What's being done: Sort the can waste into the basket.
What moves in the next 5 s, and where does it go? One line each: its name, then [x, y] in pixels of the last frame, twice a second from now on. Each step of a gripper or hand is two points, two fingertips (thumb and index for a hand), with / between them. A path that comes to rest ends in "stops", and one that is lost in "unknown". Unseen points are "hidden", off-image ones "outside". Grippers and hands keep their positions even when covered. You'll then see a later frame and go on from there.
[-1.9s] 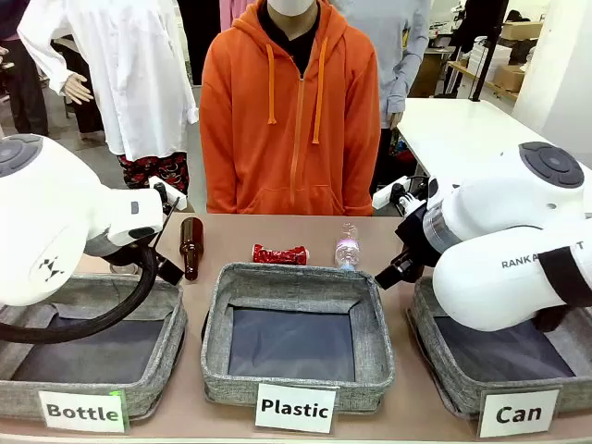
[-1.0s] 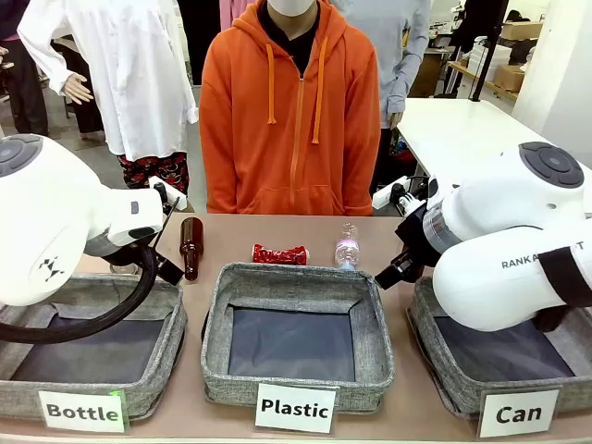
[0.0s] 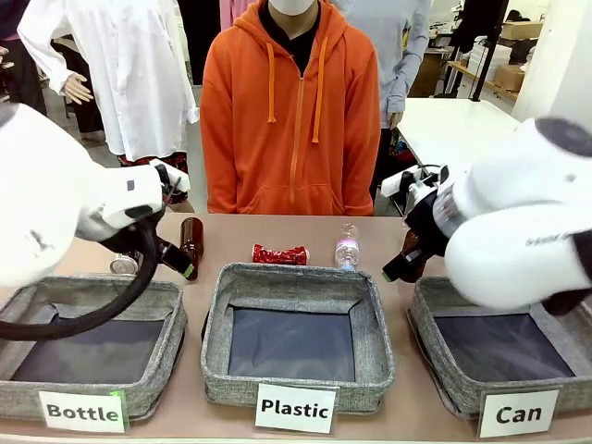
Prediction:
small plastic bottle with blue cap: [347, 248] [347, 248] [347, 248] [347, 248] [347, 248] [345, 243] [343, 234] [328, 249] [299, 311] [291, 339] [296, 339]
hand on the right: outside outside outside [337, 222]/[342, 231] [336, 201]/[339, 213] [334, 197]/[337, 208] [332, 214]/[338, 219] [322, 231]/[328, 238] [298, 285]/[298, 307] outside outside
robot's left gripper: [188, 272]/[154, 252] [119, 234]/[88, 228] outside outside outside stops
robot's right gripper: [418, 256]/[386, 278] [485, 243]/[450, 240] outside outside outside outside [494, 212]/[450, 207] [468, 215]/[424, 214] outside outside outside

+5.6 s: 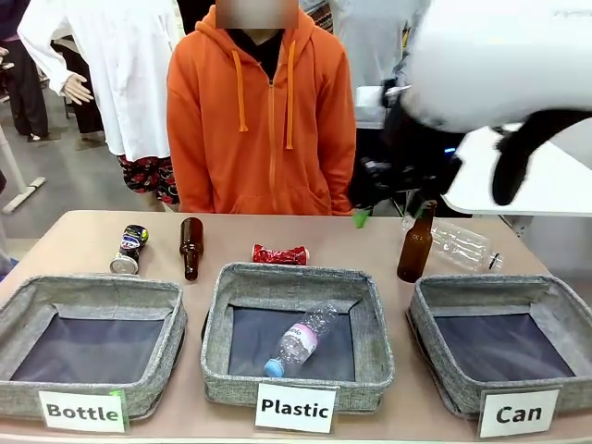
small plastic bottle with blue cap: [302, 339] [309, 343] [315, 346] [315, 346] [315, 346] [315, 346] [315, 346] [315, 347] [316, 353] [316, 367] [316, 367]
large clear plastic bottle: [452, 241] [452, 241] [452, 241] [452, 241] [452, 241] [443, 222] [399, 184] [297, 213] [288, 319] [289, 330] [289, 330]
hand on the right: outside outside outside [402, 193]/[406, 205] [429, 207]/[449, 215] [423, 206]/[453, 212] [381, 166]/[401, 174] [299, 189]/[296, 223] [277, 277]/[292, 293] [310, 167]/[312, 173] outside
robot's right gripper: [416, 217]/[364, 222] [386, 224]/[336, 233] [349, 214]/[301, 193] [318, 226]/[276, 213] [289, 227]/[238, 223] [425, 243]/[374, 250] [464, 244]/[414, 254] [441, 219]/[396, 212] outside outside [565, 222]/[533, 177]

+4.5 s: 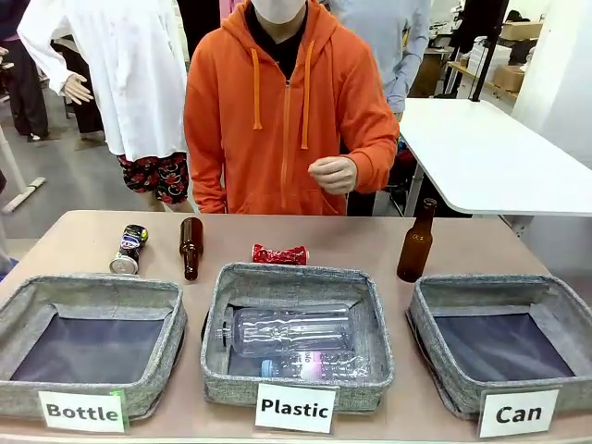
brown glass bottle: [191, 246] [191, 246] [191, 246] [191, 246] [191, 246] [191, 246] [191, 246] [176, 225] [119, 266] [93, 327] [88, 341]
hand on the left: outside outside outside outside outside [235, 199]/[229, 205] [213, 229]/[201, 233] [189, 218]/[175, 218] [132, 247]/[117, 258] [112, 304]/[95, 321] [126, 274]/[110, 289]
robot's right gripper: outside [565, 222]/[533, 177] [398, 186]/[339, 174] [340, 202]/[287, 201] [345, 209]/[292, 208] [332, 217]/[290, 220] [320, 231]/[283, 233] [324, 228]/[305, 242] [388, 207]/[360, 214] [428, 234]/[396, 243] [422, 228]/[390, 235]

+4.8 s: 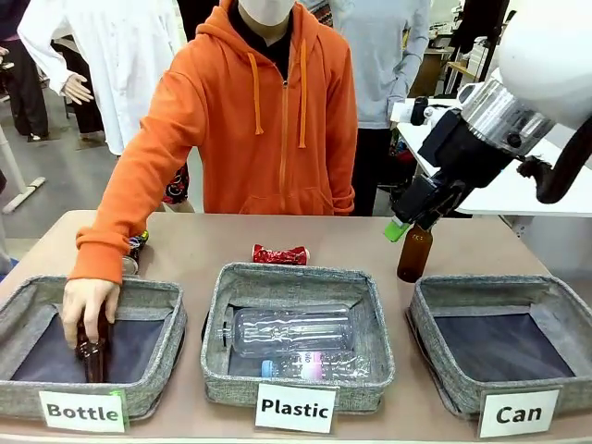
brown glass bottle: [93, 340] [80, 342] [72, 344] [78, 343] [84, 342] stops
brown glass bottle: [416, 243] [416, 243] [416, 243] [416, 243] [416, 243] [416, 243] [416, 243] [415, 242] [413, 240] [401, 228] [330, 206]
hand on the left: [111, 321]/[94, 341] [148, 203]/[134, 211] outside outside outside outside outside outside outside outside outside
hand on the right: outside outside outside outside outside outside outside [356, 229]/[367, 237] [376, 240]/[398, 246] [381, 232]/[408, 241] [331, 204]/[341, 213]
robot's right gripper: [421, 230]/[389, 238] [416, 221]/[382, 226] [341, 225]/[297, 226] [326, 218]/[286, 219] [316, 223]/[276, 224] [304, 238]/[276, 250] [300, 225]/[292, 247] [301, 221]/[294, 245] [297, 224]/[294, 250] [222, 214]/[214, 243] [236, 219]/[220, 240]

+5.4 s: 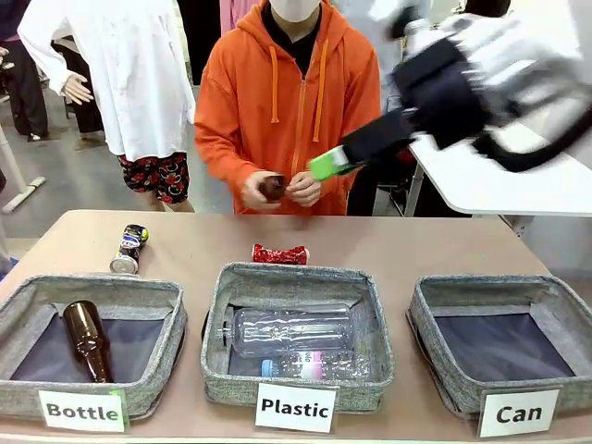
brown glass bottle: [273, 188] [174, 295] [131, 339] stops
hand on the left: [280, 177]/[278, 204] [188, 274]/[160, 298] [158, 283]/[129, 294] [205, 235]/[192, 241] outside outside outside outside outside outside outside
hand on the right: [291, 182]/[288, 190] [315, 189]/[315, 193] [320, 192]/[319, 195] [309, 196]/[307, 200] [302, 198]/[301, 202] [298, 197]/[299, 202] outside outside outside outside outside
robot's left gripper: outside outside outside outside outside [19, 199]/[29, 260] stops
robot's right gripper: [340, 170]/[316, 168] [549, 53]/outside outside/[579, 80] [578, 180]/[551, 135] [517, 219]/[481, 190] [429, 212]/[398, 205] [334, 210]/[311, 221] [308, 220]/[308, 243] [305, 225]/[306, 248] [296, 224]/[298, 248] [294, 230]/[296, 255]

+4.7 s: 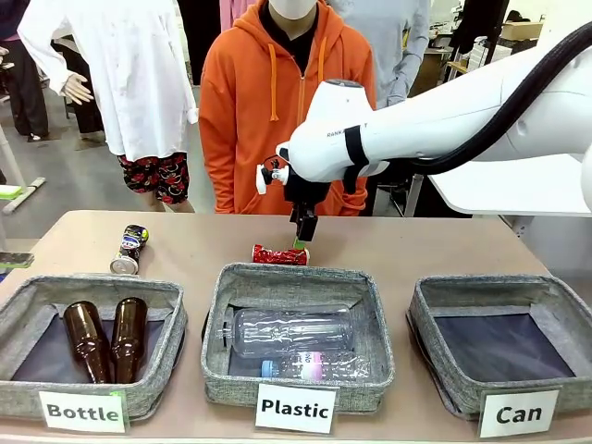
dented red can: [280, 255] [284, 259] [284, 260] [283, 260] [282, 261] [279, 261] [277, 262] [278, 262] [278, 262] [281, 259] [292, 247]
robot's right gripper: [295, 223]/[297, 248] [290, 235]/[293, 259] [282, 243]/[284, 263] [276, 251]/[279, 267] [278, 250]/[278, 266] [273, 254]/[272, 270] [273, 256]/[273, 275] [273, 272]/[273, 274] [274, 272]/[275, 279] [275, 273]/[275, 278] [299, 245]/[300, 250]

